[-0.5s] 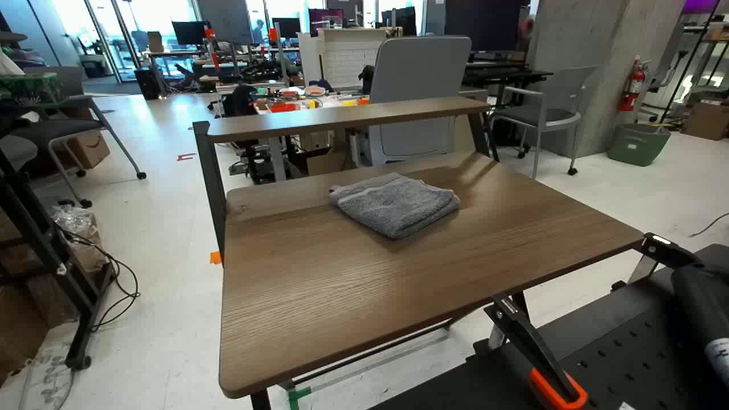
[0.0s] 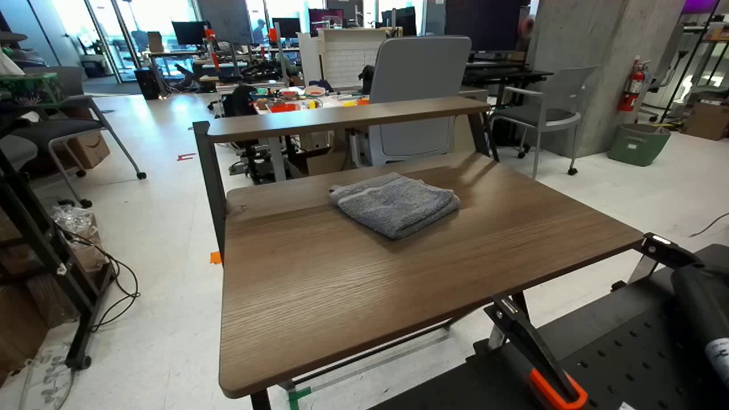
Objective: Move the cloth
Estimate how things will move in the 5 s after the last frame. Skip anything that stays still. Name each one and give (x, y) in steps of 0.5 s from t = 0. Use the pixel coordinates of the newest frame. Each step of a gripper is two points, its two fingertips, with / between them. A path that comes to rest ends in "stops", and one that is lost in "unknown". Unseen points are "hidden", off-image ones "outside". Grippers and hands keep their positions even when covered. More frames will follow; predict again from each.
folded gray cloth: (394, 204) (394, 204) (394, 204) (394, 204) (394, 204) (394, 204) (395, 204) (398, 205) (404, 205) (421, 205) (442, 200)
gripper: outside outside (519, 37)/(451, 24) (452, 118)/(396, 113) (423, 165)/(373, 162) (415, 191)/(367, 190) (413, 203)/(367, 202) (423, 202)/(378, 202) (435, 207)/(390, 208) (453, 206)/(407, 207) (472, 202)/(426, 202)

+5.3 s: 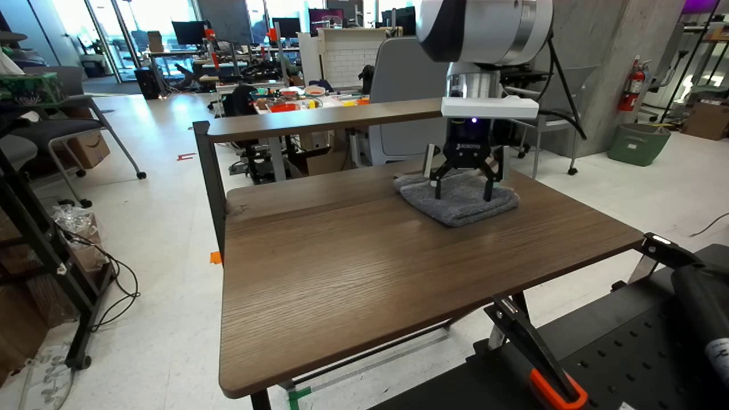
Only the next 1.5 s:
folded gray cloth: (458, 196) (488, 194) (524, 192) (524, 192)
gripper: (486, 201)/(440, 200) (514, 202)/(467, 200) (552, 200)/(502, 195) (550, 161)/(499, 154)

